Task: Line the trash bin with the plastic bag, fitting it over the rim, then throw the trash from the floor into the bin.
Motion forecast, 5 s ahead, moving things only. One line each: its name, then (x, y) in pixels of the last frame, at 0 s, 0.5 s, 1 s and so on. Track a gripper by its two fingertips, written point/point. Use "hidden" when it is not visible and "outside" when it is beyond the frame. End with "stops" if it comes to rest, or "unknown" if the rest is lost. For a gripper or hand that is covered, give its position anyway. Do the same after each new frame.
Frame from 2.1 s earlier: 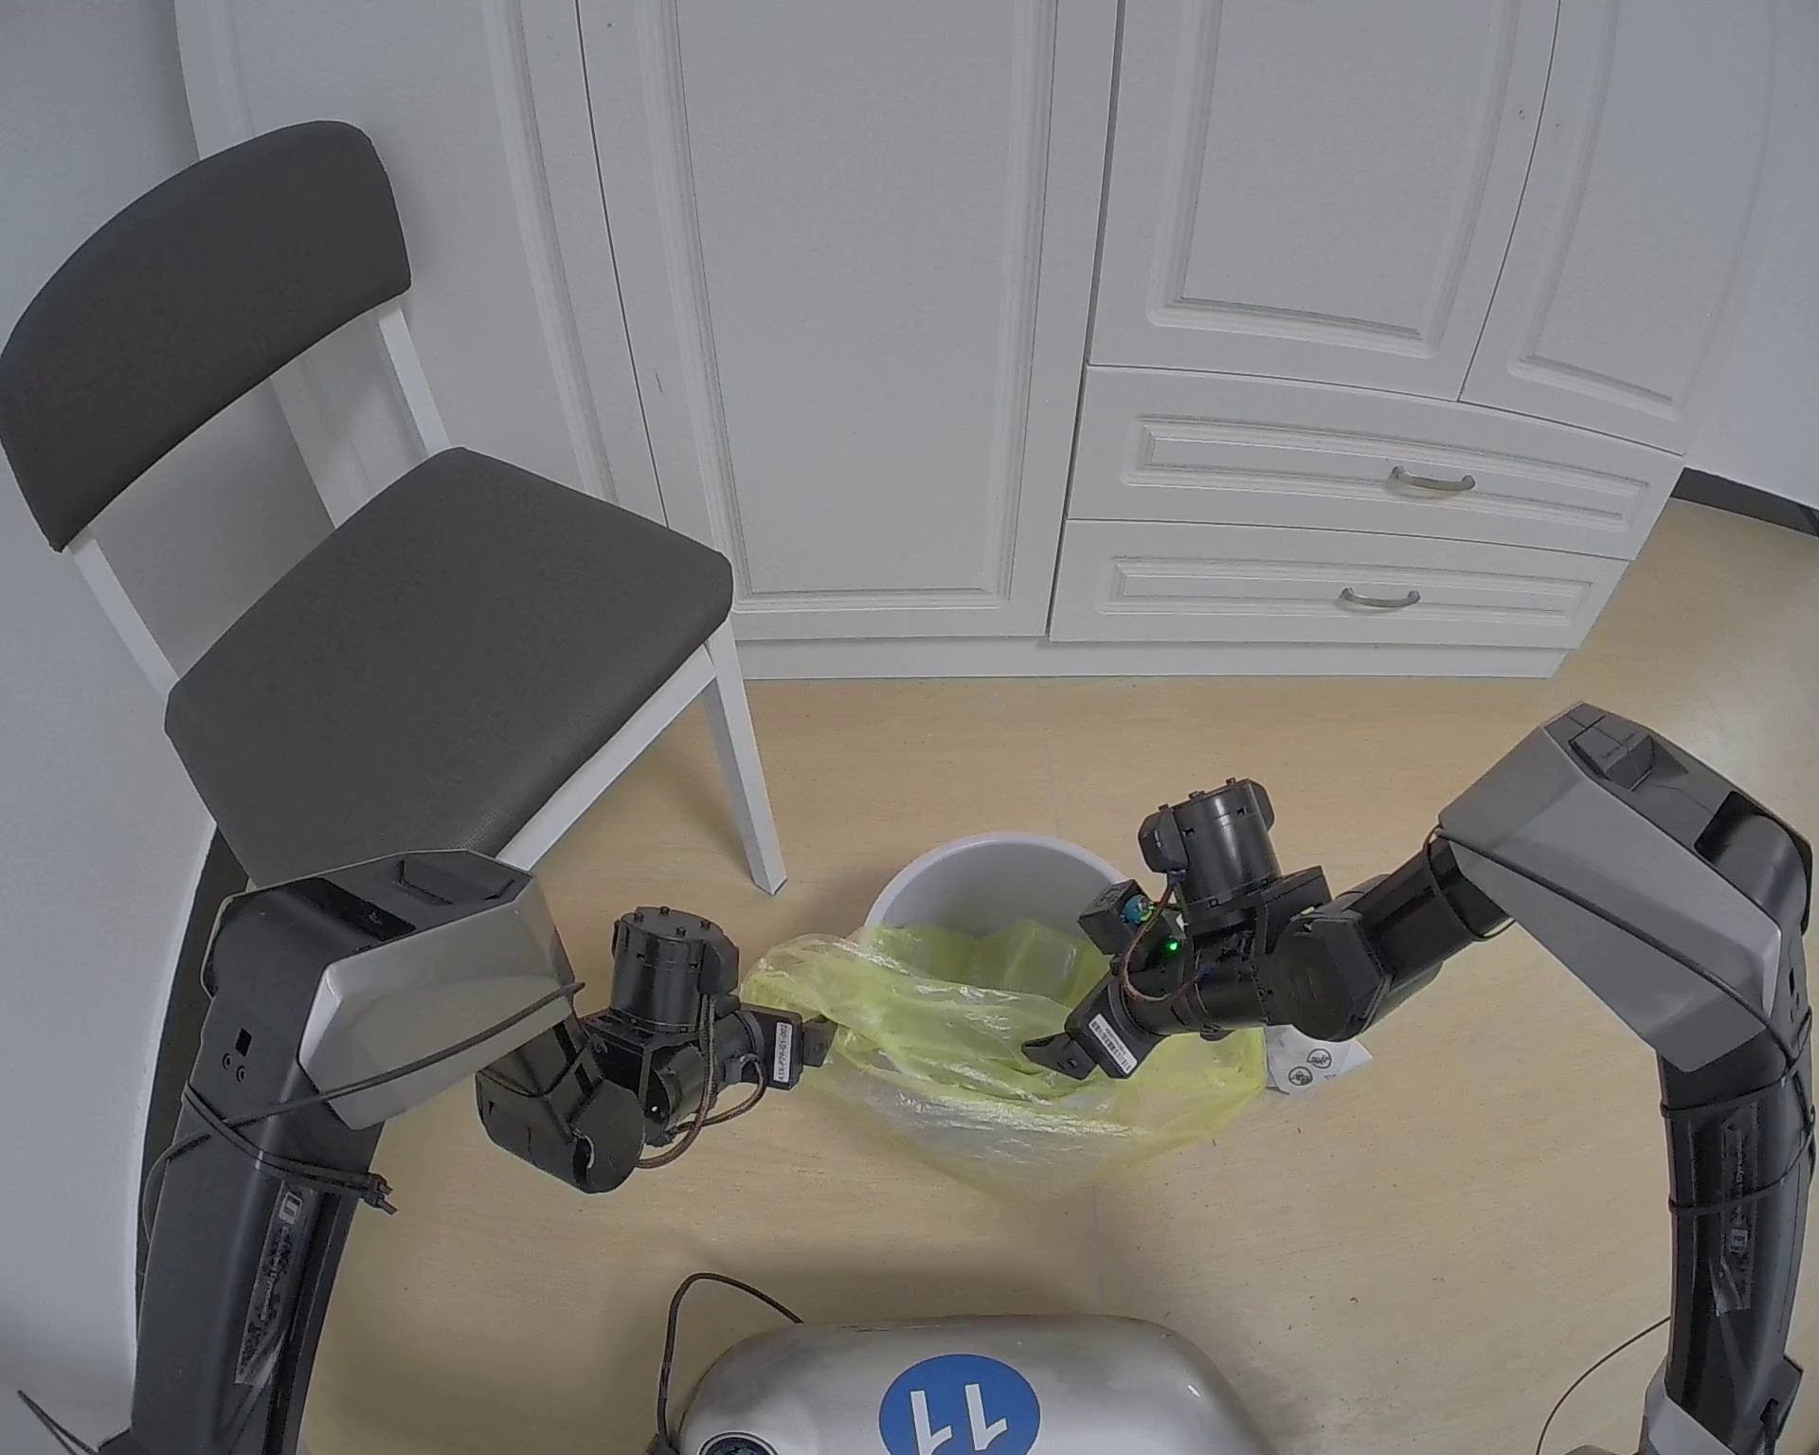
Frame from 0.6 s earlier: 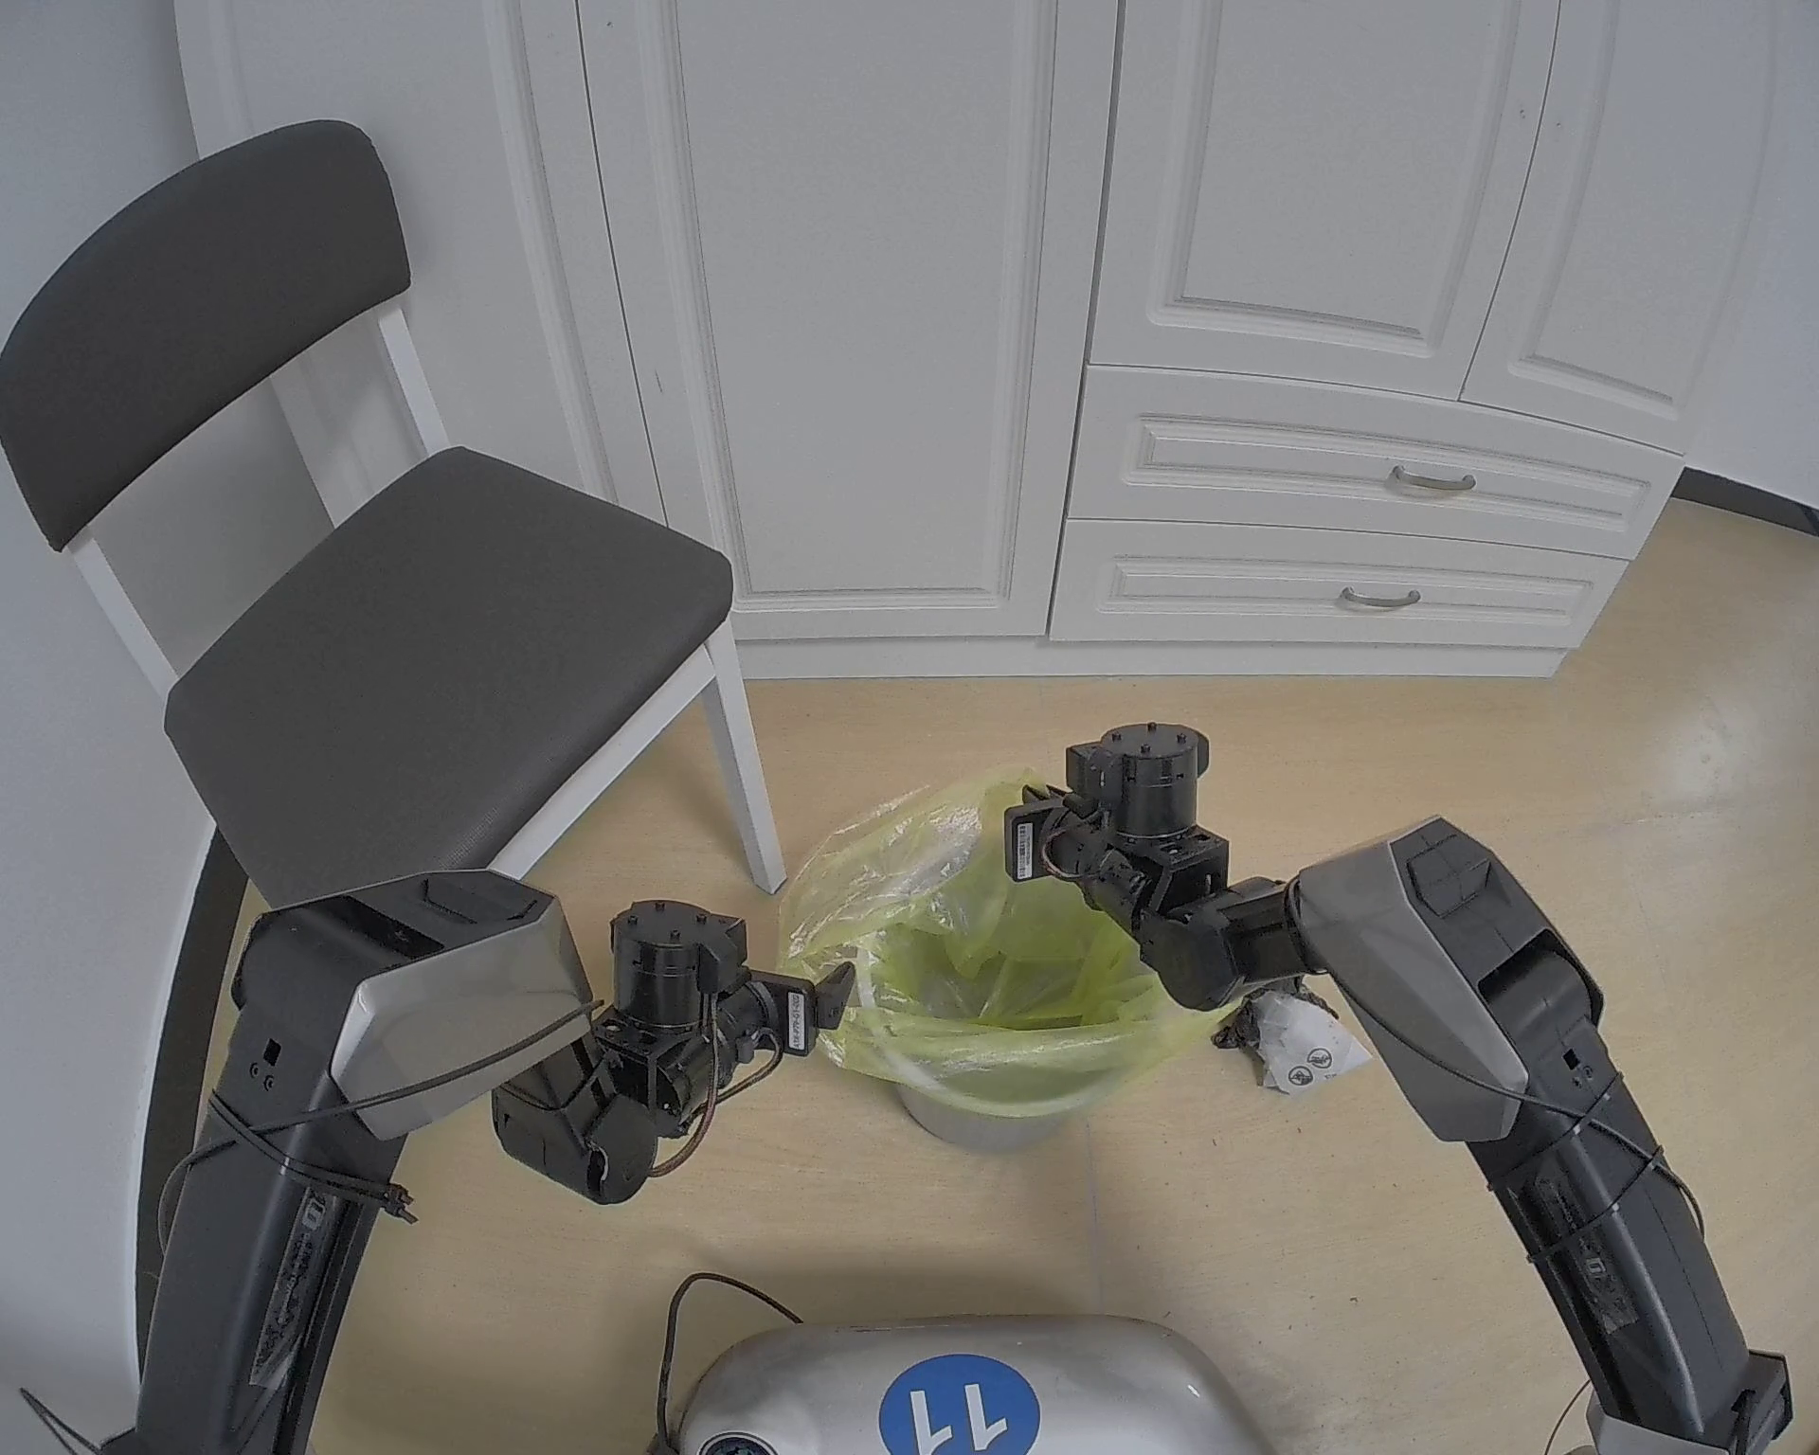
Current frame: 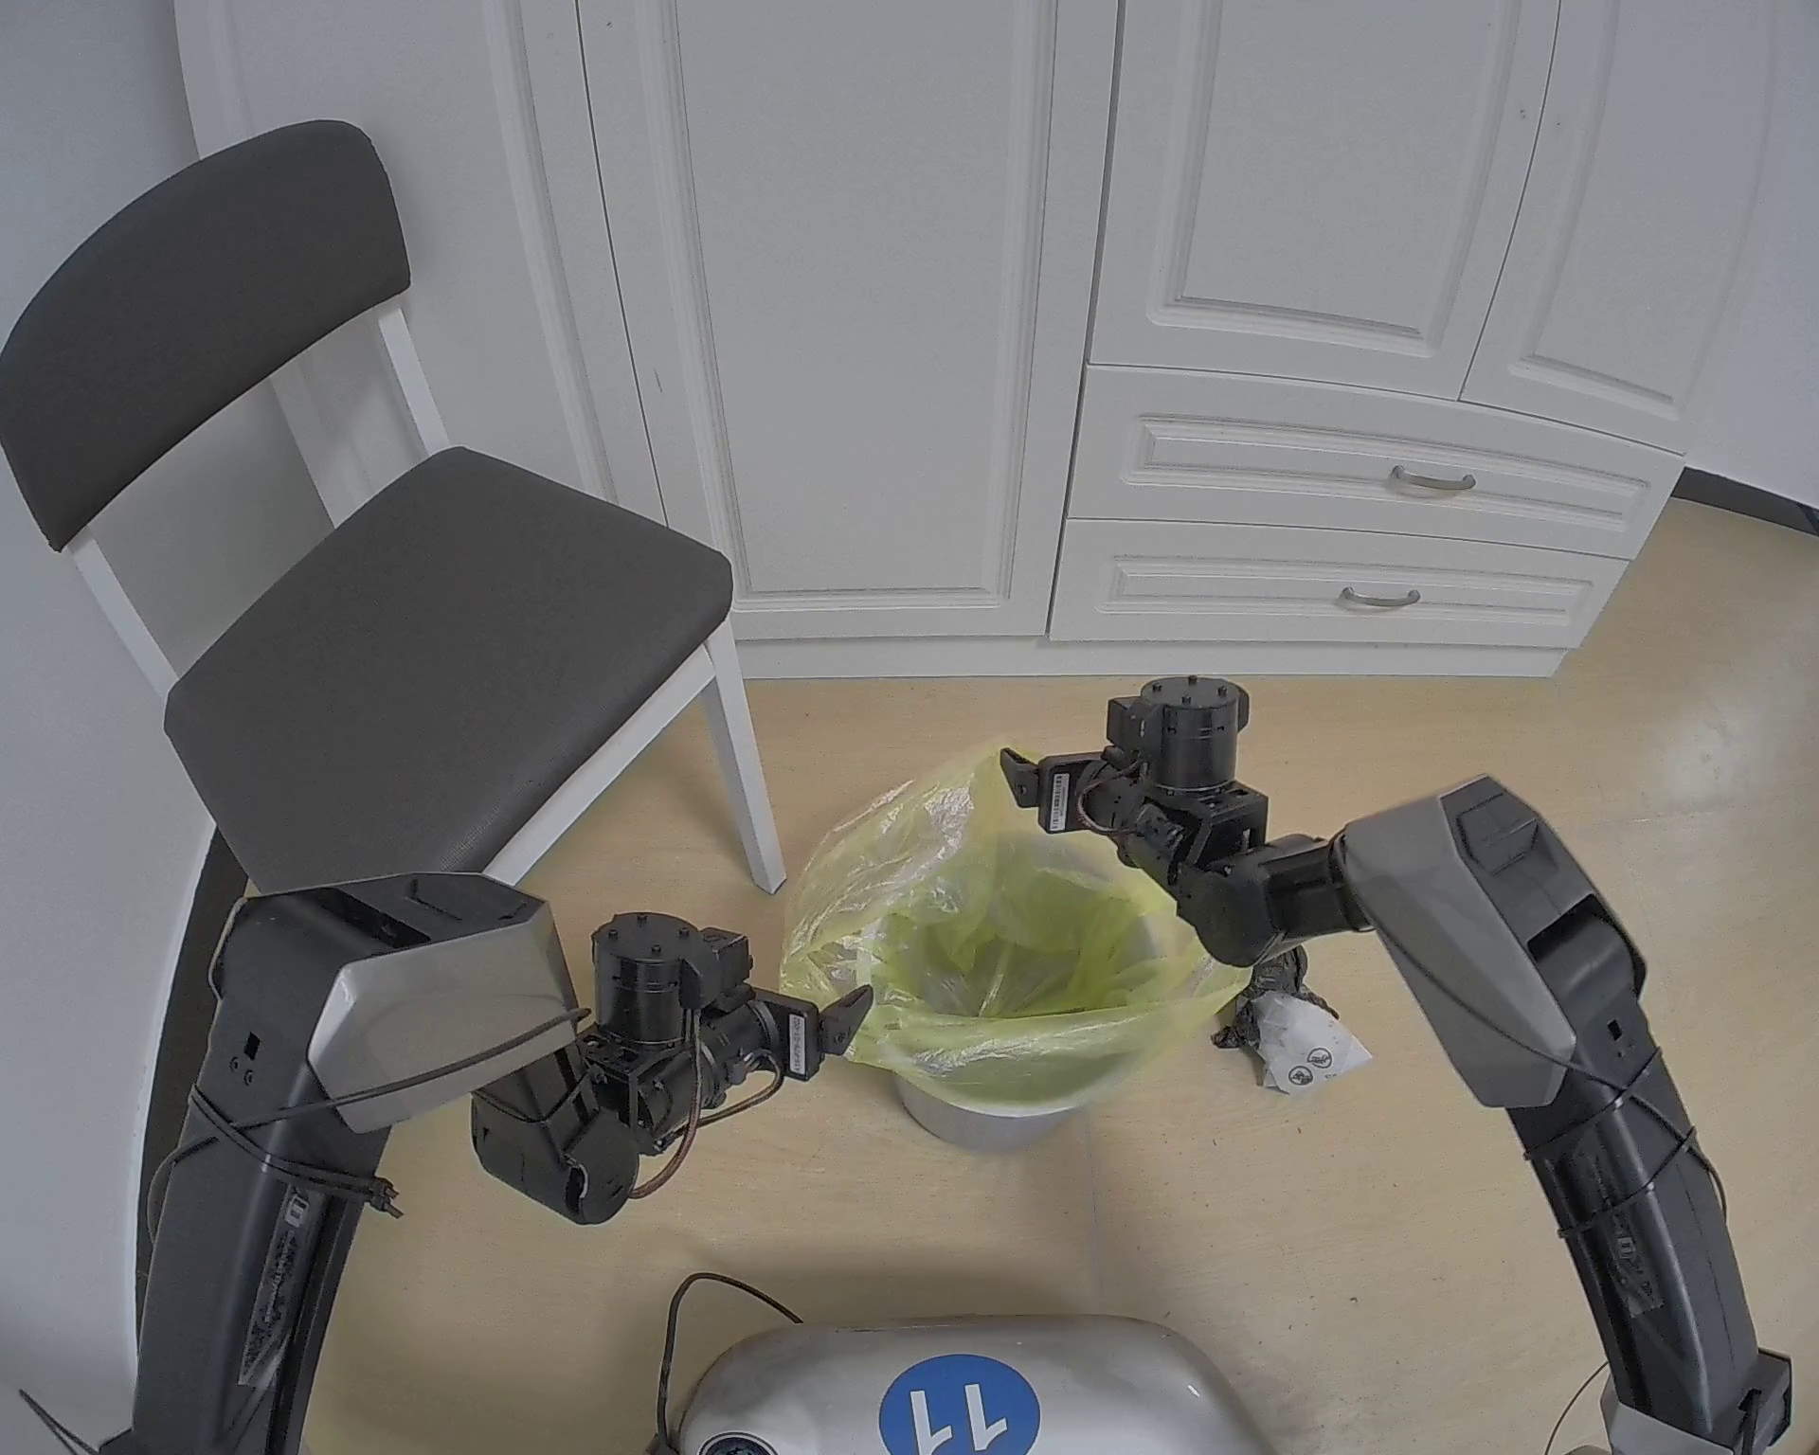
yellow plastic bag: (1003, 943) (1009, 945) (1014, 946) (1017, 939) (1015, 947) (1011, 957) (1006, 966) (1007, 974) stops
robot's left gripper: (751, 963)/(865, 990) (761, 924)/(881, 941) (818, 900)/(946, 900) (775, 874)/(896, 866) (742, 850)/(856, 829) (725, 869)/(836, 848) (706, 916)/(817, 899) (699, 881)/(814, 864) (726, 869)/(849, 866) (768, 898)/(897, 904) (769, 893)/(899, 900)
robot's right gripper: (1010, 755)/(1121, 744) (1108, 826)/(1224, 845) (1121, 854)/(1233, 870) (1146, 834)/(1248, 861) (1144, 834)/(1237, 868) (1151, 875)/(1243, 905) (1163, 901)/(1259, 925) (1218, 997)/(1317, 965) (1155, 1142)/(1248, 1071) (1061, 1171)/(1166, 1103) (1079, 1001)/(1194, 964)

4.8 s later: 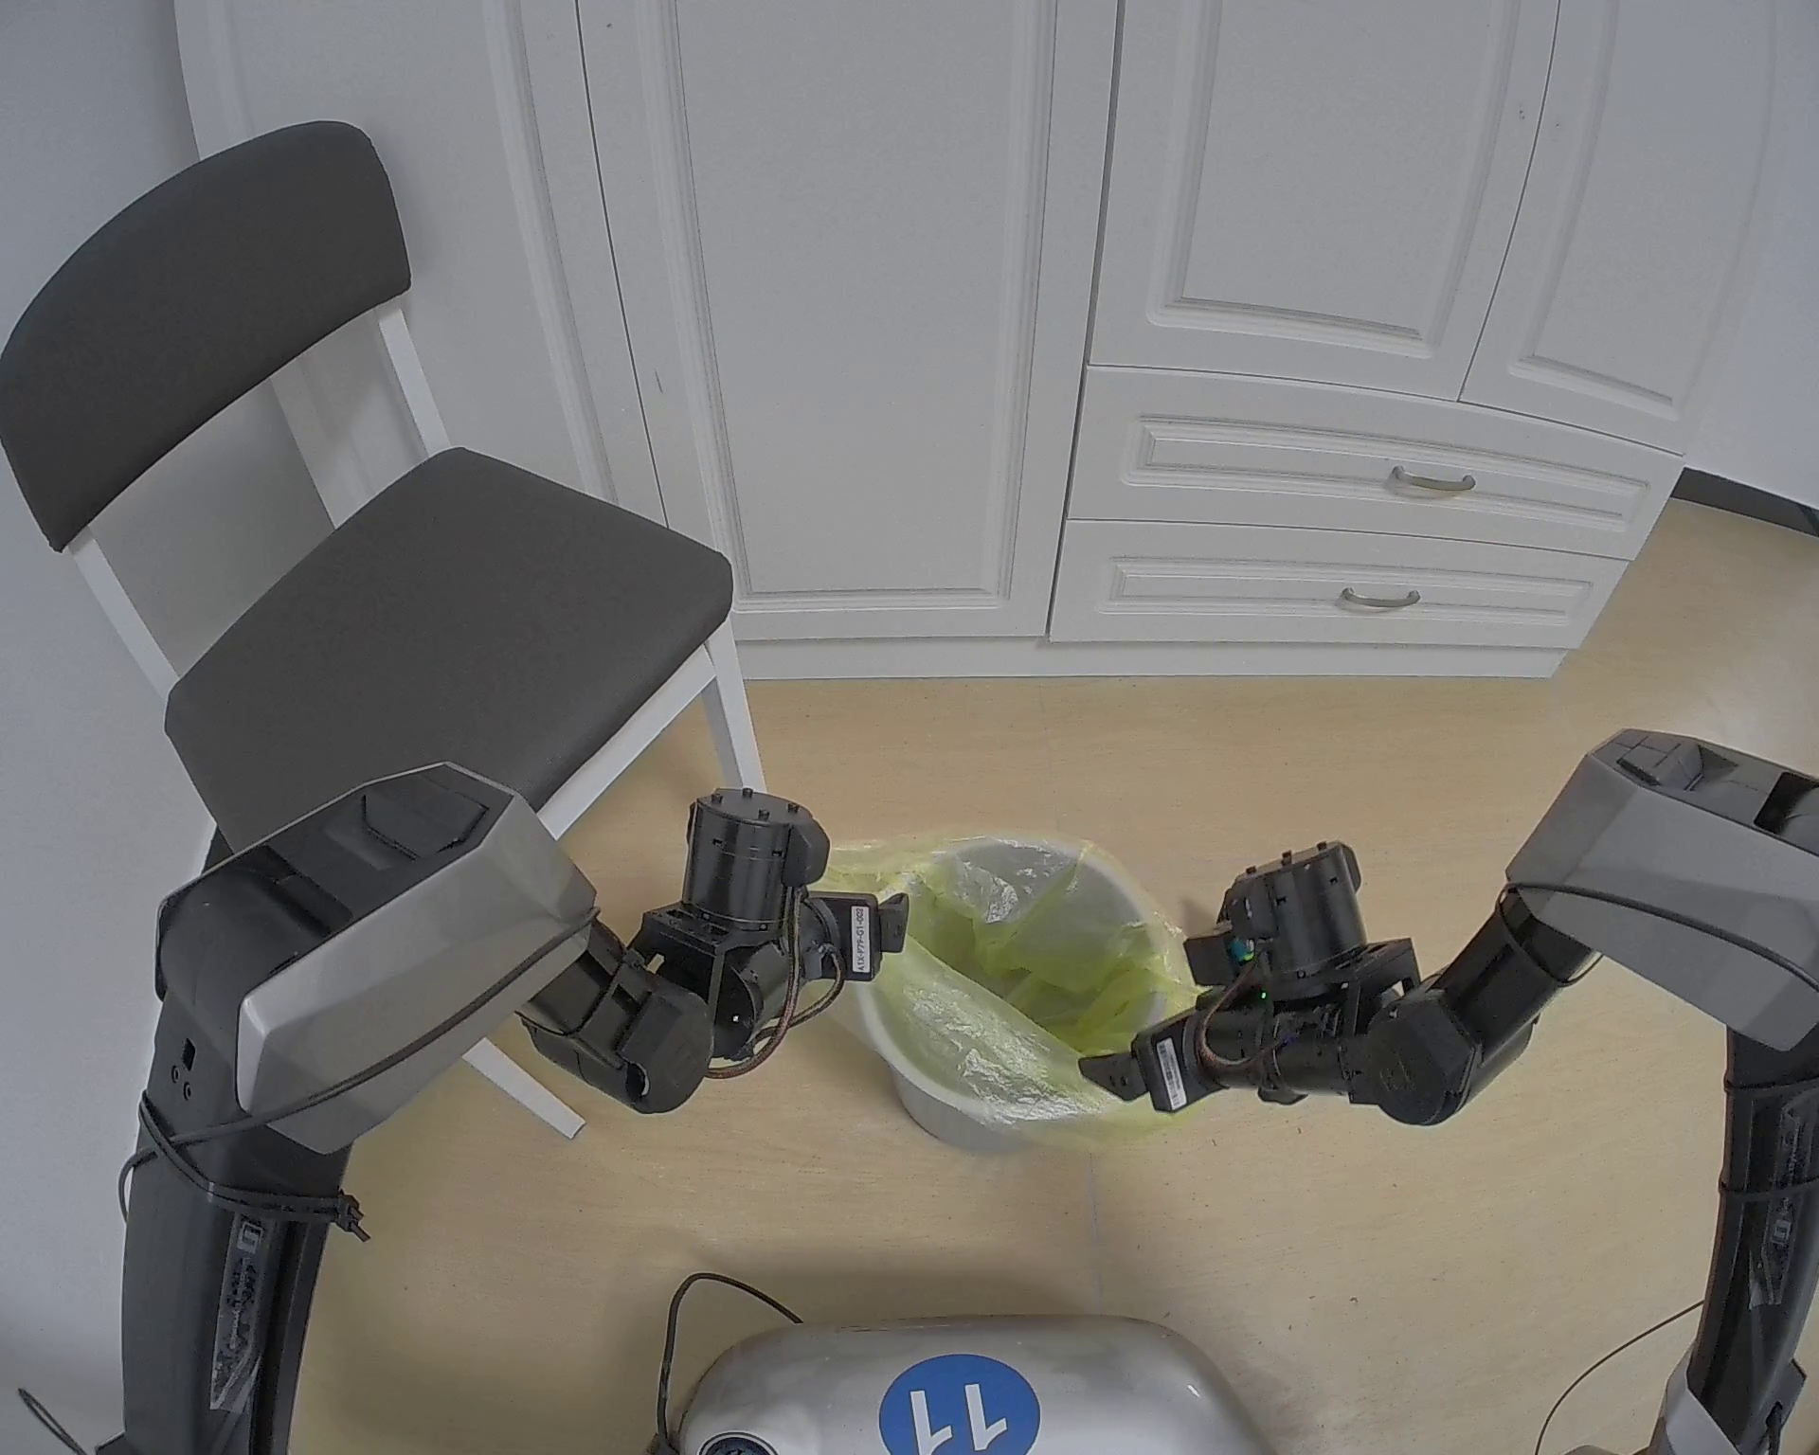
robot's left gripper: (769, 895)/(899, 902) (768, 892)/(898, 898) (765, 888)/(895, 894) (779, 937)/(908, 952) (721, 989)/(844, 1018) (691, 995)/(808, 1021) (704, 1002)/(819, 1021) (689, 938)/(803, 937) (688, 934)/(801, 919) (680, 915)/(802, 919) (760, 944)/(889, 967)
robot's right gripper: (1088, 1066)/(1199, 1012) (1055, 977)/(1173, 950) (970, 1097)/(1090, 1050) (938, 1140)/(1060, 1089) (1023, 1045)/(1144, 998) (1100, 1019)/(1211, 966) (1165, 1082)/(1262, 1013) (1158, 1107)/(1253, 1036) (1134, 1118)/(1230, 1044) (1052, 1155)/(1154, 1086) (1039, 1149)/(1143, 1075)

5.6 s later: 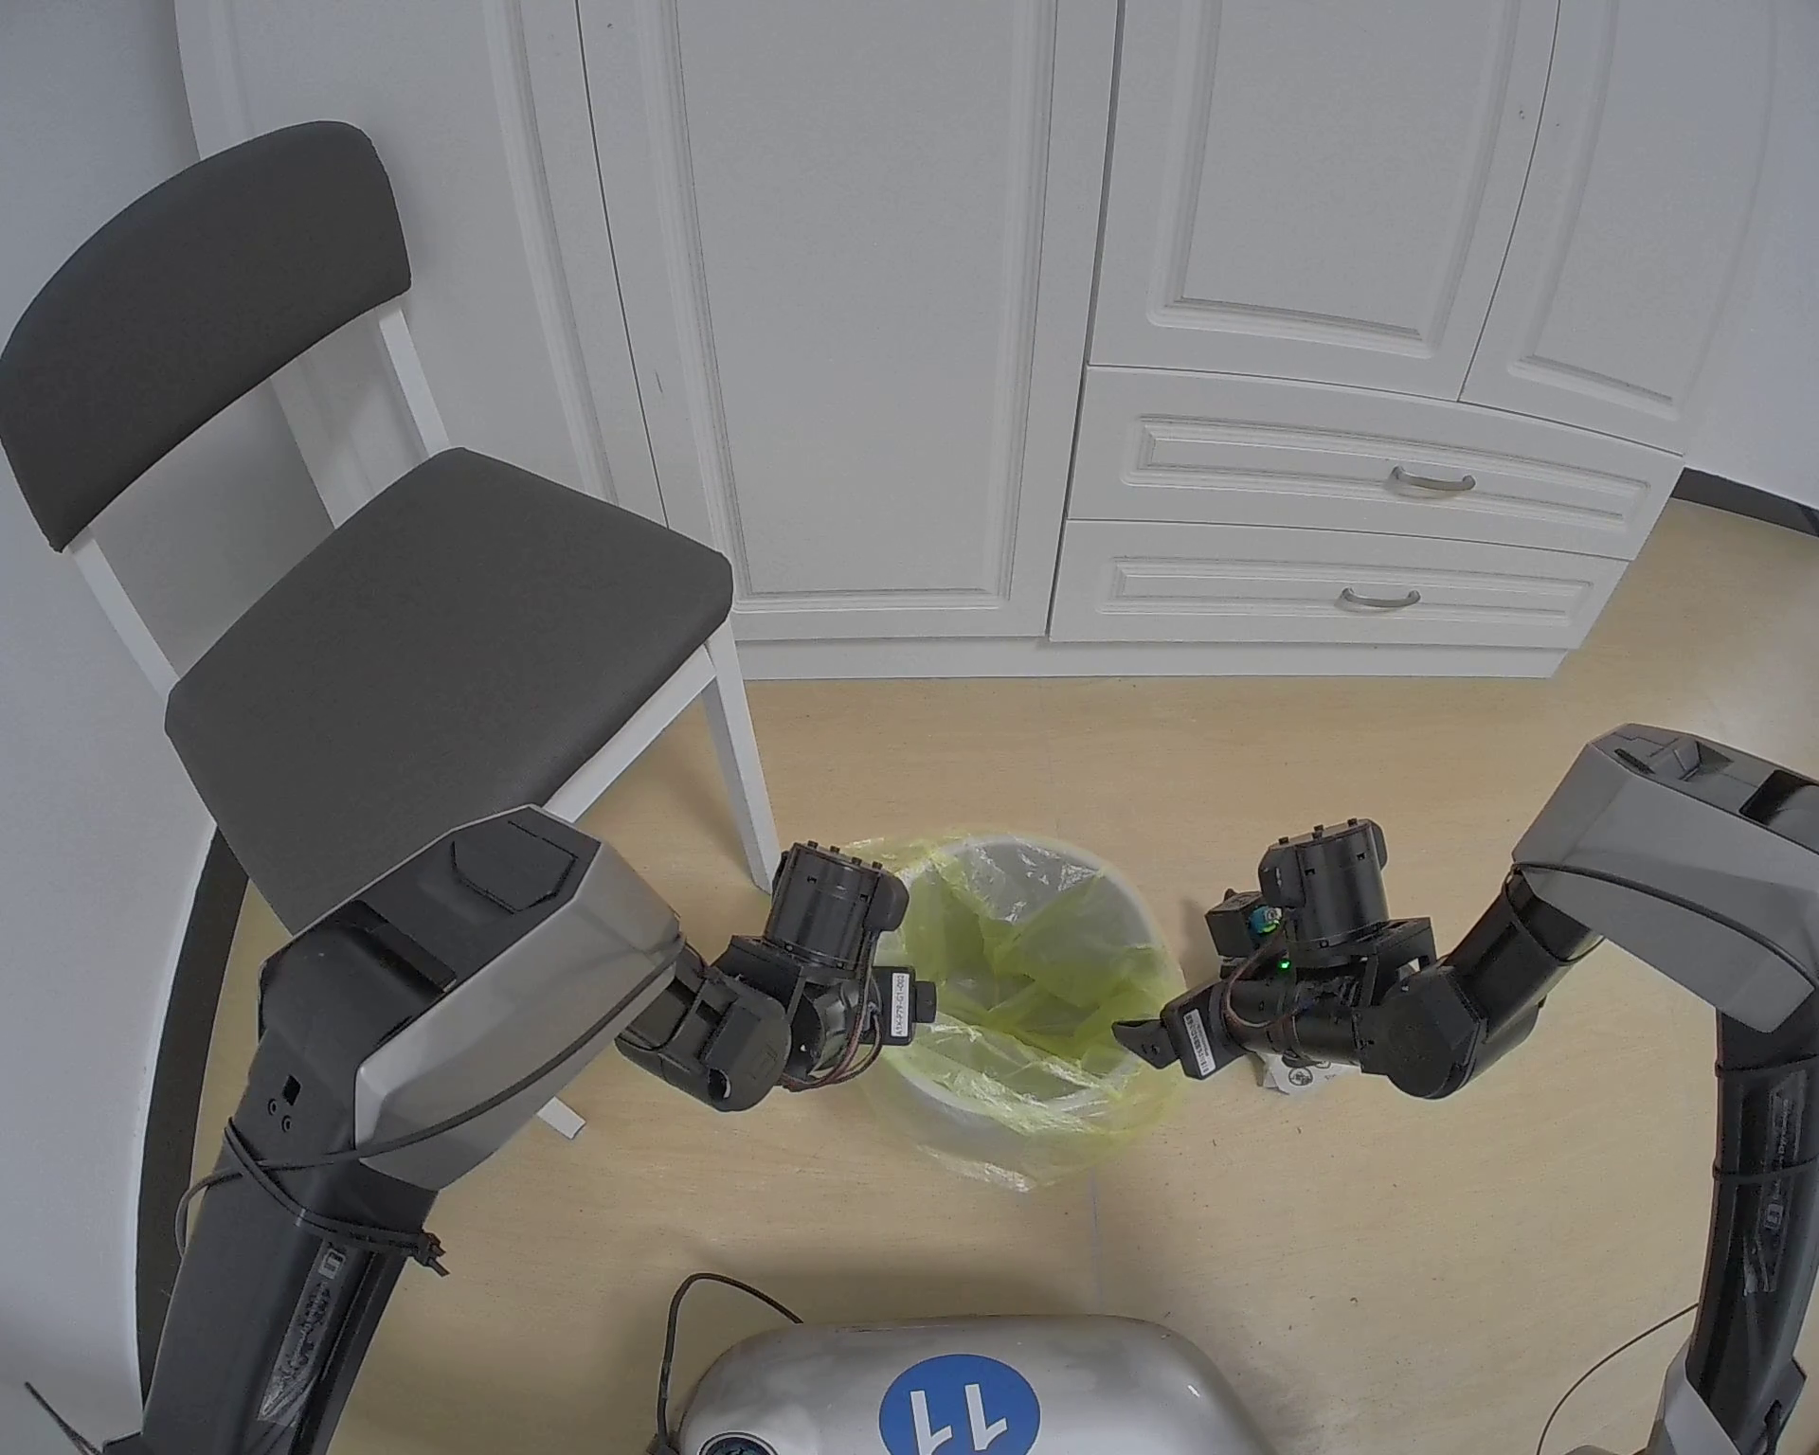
yellow plastic bag: (1003, 1006) (992, 1026) (998, 1006) (1004, 987) (1002, 976) stops
white trash bin: (1003, 992) (995, 1003) (997, 987) (1000, 972) (1000, 966) stops
robot's left gripper: (796, 984)/(922, 989) (790, 1073)/(911, 1106) (759, 1064)/(869, 1118) (742, 992)/(857, 1008) (697, 924)/(808, 914) (695, 948)/(805, 938) (699, 957)/(809, 948) (699, 963)/(809, 954) (699, 966)/(809, 952) (685, 978)/(798, 972) (657, 950)/(779, 971)
robot's right gripper: (1121, 1029)/(1227, 967) (1149, 1023)/(1251, 965) (1156, 1039)/(1254, 982) (1173, 1040)/(1270, 987) (1175, 1019)/(1272, 977) (1149, 986)/(1249, 967) (1146, 997)/(1245, 989) (1141, 1008)/(1238, 1005) (1142, 1021)/(1239, 1017) (1140, 1023)/(1235, 1022) (1232, 1002)/(1314, 977)

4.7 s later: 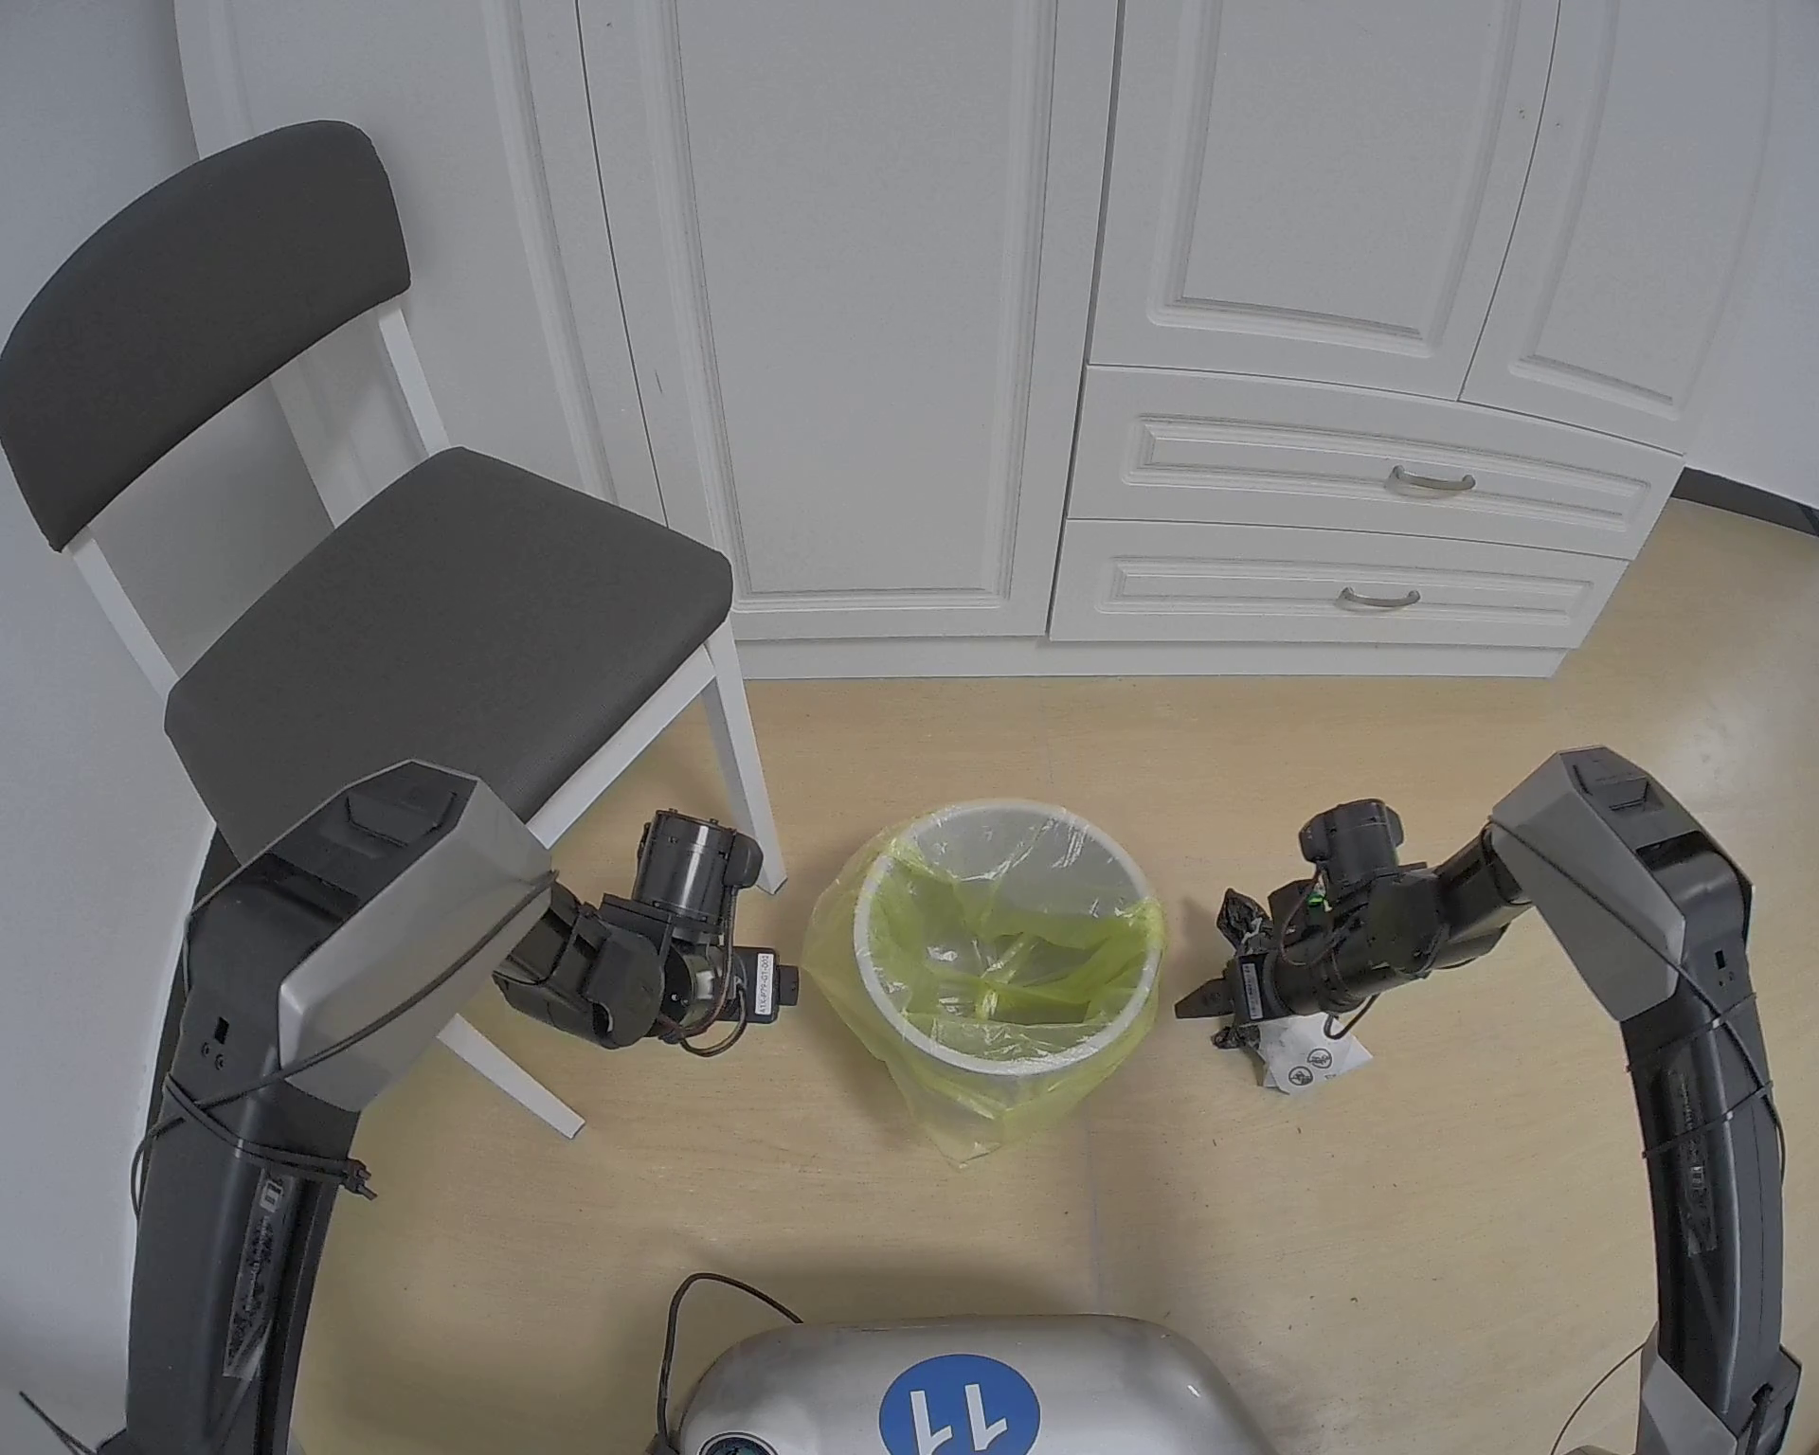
robot's left gripper: (667, 973)/(786, 981) (664, 926)/(788, 957) (672, 907)/(798, 944) (668, 896)/(797, 934) (668, 872)/(800, 916) (684, 857)/(823, 920) (643, 798)/(785, 861) (637, 783)/(781, 856) (634, 781)/(777, 857) (638, 783)/(778, 860) (647, 806)/(779, 878)
robot's right gripper: (1181, 1012)/(1270, 998) (1251, 975)/(1335, 953) (1232, 947)/(1323, 947) (1225, 1008)/(1316, 1007) (1225, 1010)/(1309, 1011) (1269, 1026)/(1274, 1025) (1268, 1011)/(1273, 1011) (1258, 935)/(1263, 936) (1216, 912)/(1300, 922) (1153, 973)/(1241, 968) (1137, 906)/(1228, 904)

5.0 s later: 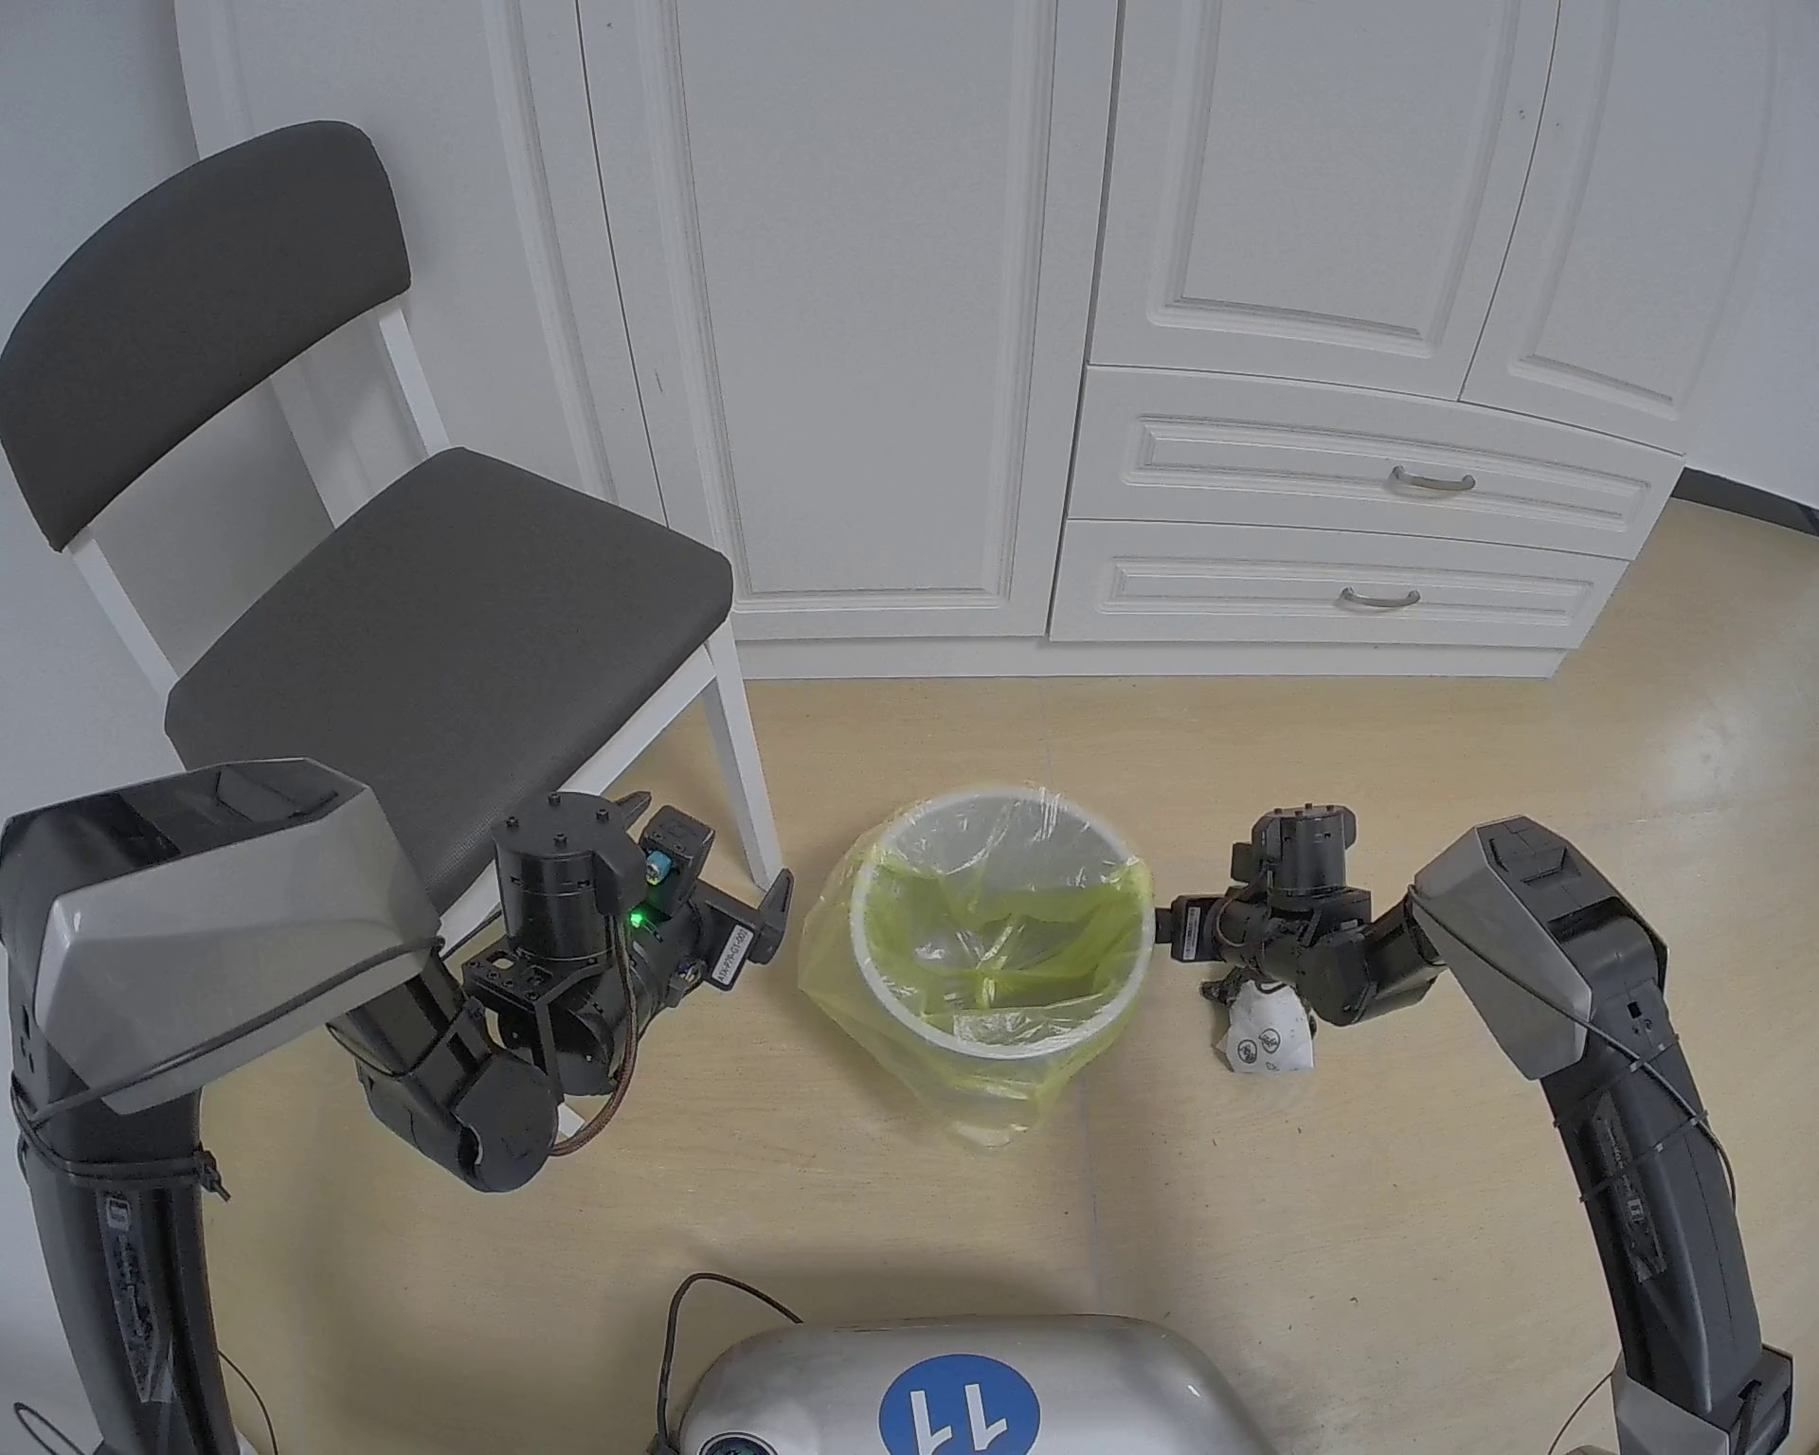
yellow plastic bag: (981, 958) (981, 952) (983, 955) (983, 955) (983, 955) (993, 937) (1003, 907) stops
white trash bin: (998, 943) (1000, 938) (1000, 938) (1000, 938) (1000, 938) (1006, 924) (1015, 900) stops
robot's left gripper: (646, 804)/(779, 877) (658, 814)/(784, 867) (649, 876)/(768, 910) (720, 962)/(830, 1007) (784, 991)/(883, 1046) (801, 950)/(898, 1001) (766, 893)/(868, 919) (789, 940)/(884, 979) (849, 929)/(939, 969) (822, 989)/(909, 1017) (790, 1025)/(877, 1046)
robot's right gripper: (1136, 913)/(1226, 910) (1132, 904)/(1220, 916) (1131, 964)/(1222, 970) (1126, 965)/(1220, 964) (1124, 961)/(1218, 960) (1129, 970)/(1223, 967) (1141, 1000)/(1231, 985) (1160, 978)/(1248, 966) stops

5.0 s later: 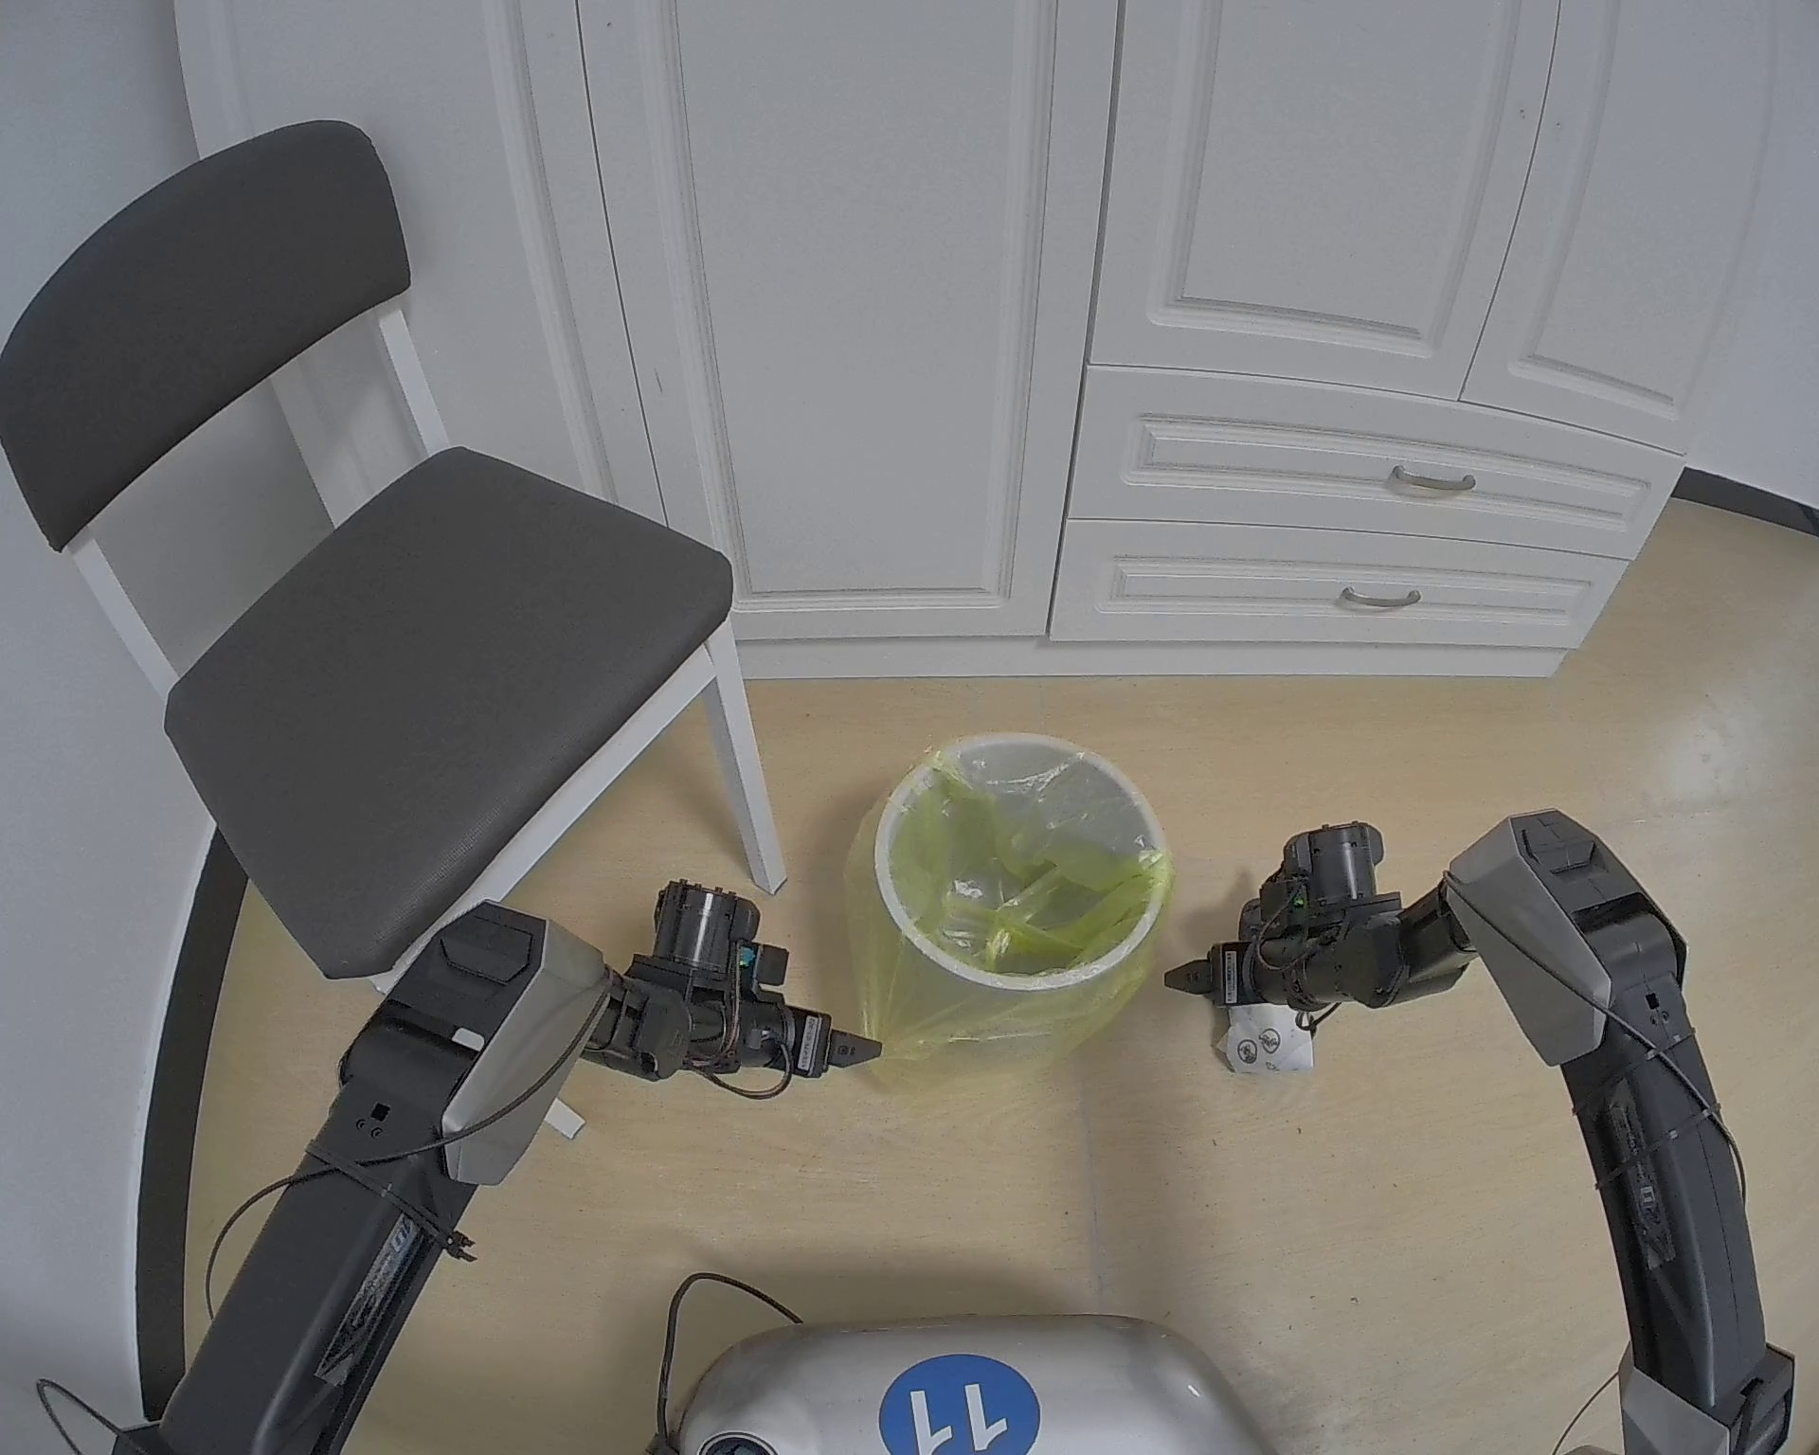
yellow plastic bag: (1006, 904) (1003, 904) (1003, 904) (1003, 904) (1003, 904) (1003, 904) (1003, 904) (1006, 898) (1026, 906) (1024, 931) (1021, 941)
robot's left gripper: (790, 1025)/(877, 1046) (778, 1007)/(866, 1028) (795, 940)/(892, 965) (783, 962)/(884, 995) (721, 889)/(828, 922) (691, 844)/(797, 866) (698, 832)/(803, 849) (749, 836)/(857, 851) (804, 874)/(914, 895) (812, 942)/(924, 971) (736, 900)/(848, 923)
robot's right gripper: (1172, 979)/(1259, 972) (1172, 982)/(1259, 976) (1169, 975)/(1255, 971) (1168, 968)/(1255, 966) (1162, 924)/(1247, 934) (1144, 911)/(1228, 923) (1133, 984)/(1214, 979) (1164, 904)/(1246, 910) (1151, 903)/(1234, 919) stops

